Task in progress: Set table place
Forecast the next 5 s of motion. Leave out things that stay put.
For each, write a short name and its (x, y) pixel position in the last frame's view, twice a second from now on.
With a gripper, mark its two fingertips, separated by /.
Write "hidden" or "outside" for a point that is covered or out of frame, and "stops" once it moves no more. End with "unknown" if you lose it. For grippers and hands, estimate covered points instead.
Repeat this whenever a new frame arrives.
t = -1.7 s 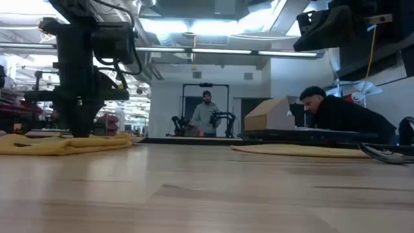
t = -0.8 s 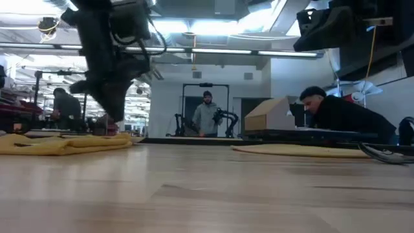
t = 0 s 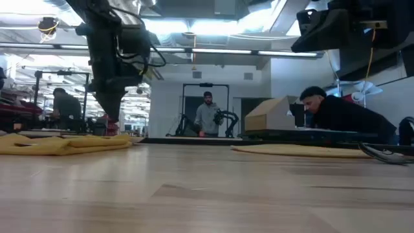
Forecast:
metal fork: (396, 157) (396, 157) (396, 157) (396, 157) (396, 157) (391, 158) (378, 161) (375, 161) (373, 162) (371, 162) (341, 133)
left gripper: (113, 122)/(117, 121) (143, 112)/(147, 111) (173, 102)/(176, 100) (198, 99)/(201, 96) (206, 105)/(209, 102) (212, 108)/(215, 104) stops
right gripper: (292, 50)/(295, 47) (311, 73)/(315, 71) (330, 97)/(336, 96) (371, 126)/(378, 126) (364, 138)/(371, 138) (359, 147)/(366, 147) (356, 151)/(363, 151) (354, 131)/(362, 131) (366, 147)/(374, 147) (378, 164)/(385, 164) (347, 130)/(354, 130)

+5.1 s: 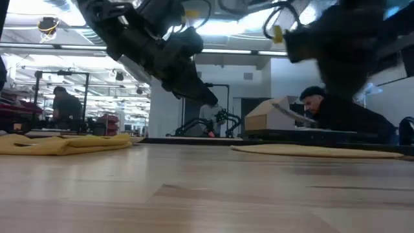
metal fork: (331, 123) (321, 117) (339, 119) (354, 131) (360, 139) (356, 147) stops
left gripper: (213, 106)/(217, 102) (213, 106)/(217, 102) (211, 106)/(214, 102) (211, 106)/(214, 102) (212, 107)/(215, 104) (208, 109)/(211, 105) stops
right gripper: (335, 116)/(342, 116) (300, 124)/(305, 123) (326, 124)/(331, 124) (340, 134)/(344, 134) (347, 141)/(352, 141) (341, 149)/(346, 149) (339, 150)/(345, 150) (338, 149)/(345, 149) (335, 146)/(342, 146) (332, 142)/(339, 142) (342, 129)/(349, 129)

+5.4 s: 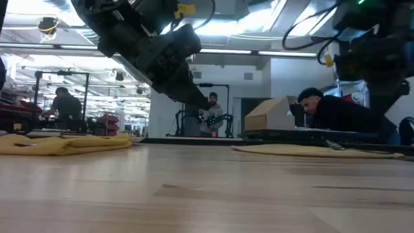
dark table knife: hidden hidden hidden hidden hidden (391, 169) (387, 169) (375, 168) (354, 165) (334, 162) (327, 161)
left gripper: (207, 110)/(210, 107) (209, 107)/(213, 104) (208, 104)/(214, 99) (206, 100)/(211, 94) (201, 94)/(206, 88) (199, 91)/(204, 85) (198, 93)/(203, 87) (196, 96)/(201, 90) (196, 96)/(202, 91) (197, 96)/(202, 92) (204, 120)/(209, 116)
right gripper: (371, 126)/(378, 126) outside outside outside outside outside (407, 166)/(412, 168) (382, 163)/(393, 166) (341, 154)/(358, 157) (300, 145)/(322, 149) (304, 136)/(316, 140)

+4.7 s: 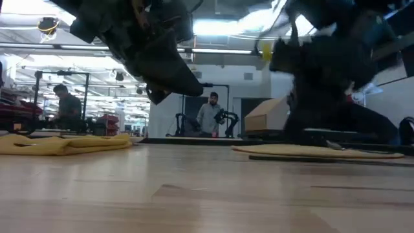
dark table knife: (327, 161) (327, 161) (327, 161) (325, 161) (318, 161) (312, 161) (314, 163) (314, 163) (314, 163) (289, 166) (275, 167)
left gripper: (197, 96)/(202, 92) (213, 123)/(218, 119) (247, 123)/(251, 120) (261, 150)/(265, 147) (266, 158)/(271, 154) (275, 162)/(280, 158) (296, 150)/(302, 146) (291, 140)/(297, 135) (285, 131)/(291, 125) (276, 128)/(281, 122) (254, 148)/(260, 143)
right gripper: (286, 142)/(310, 146) (324, 139)/(333, 142) (389, 154)/(398, 154) (386, 155)/(395, 155) (385, 154)/(393, 154) (379, 153)/(387, 153) (357, 150)/(365, 150) (350, 154)/(357, 154) (343, 158)/(349, 159) (323, 159)/(328, 160) (311, 160)/(315, 161)

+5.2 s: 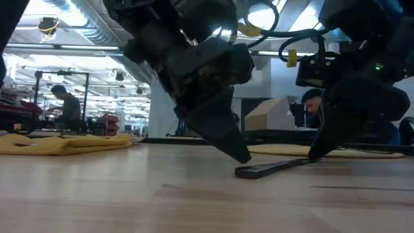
dark table knife: (273, 168) (273, 168) (273, 168) (281, 175) (290, 181) (295, 183) (294, 183) (294, 183) (303, 184) (308, 184) (314, 184)
left gripper: (244, 163)/(250, 159) (250, 170)/(257, 164) (261, 169)/(268, 163) (276, 172)/(282, 166) (283, 173)/(289, 167) (276, 162)/(281, 157) (261, 153)/(266, 148) (257, 161)/(264, 156) stops
right gripper: (309, 160)/(313, 161) (308, 159)/(312, 161) (307, 159)/(312, 160) (302, 160)/(307, 162) (292, 153)/(297, 156) (292, 143)/(297, 145) (310, 147)/(316, 149) (312, 160)/(317, 162) (296, 159)/(301, 161) (289, 159)/(294, 162) (283, 159)/(288, 161)

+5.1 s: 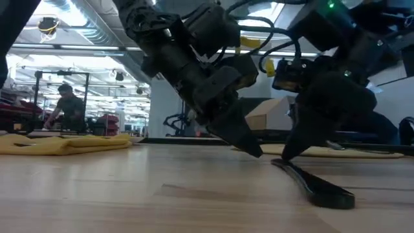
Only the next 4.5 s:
dark table knife: (315, 184) (322, 185) (330, 186) (337, 186) (345, 186) (341, 184) (334, 183) stops
left gripper: (257, 158)/(262, 153) (260, 160)/(265, 156) (263, 162)/(267, 158) (263, 162)/(268, 158) (263, 162)/(268, 157) (263, 162)/(268, 157) (262, 162)/(267, 157) (268, 155)/(274, 151) (274, 162)/(278, 158) (276, 161)/(281, 156)
right gripper: (282, 159)/(287, 161) (276, 158)/(280, 161) (269, 157)/(273, 161) (274, 154)/(279, 157) (279, 150)/(284, 153) (281, 140)/(314, 156) (282, 128)/(350, 159) (282, 126)/(358, 160) (283, 126)/(360, 161) (285, 128)/(363, 161)

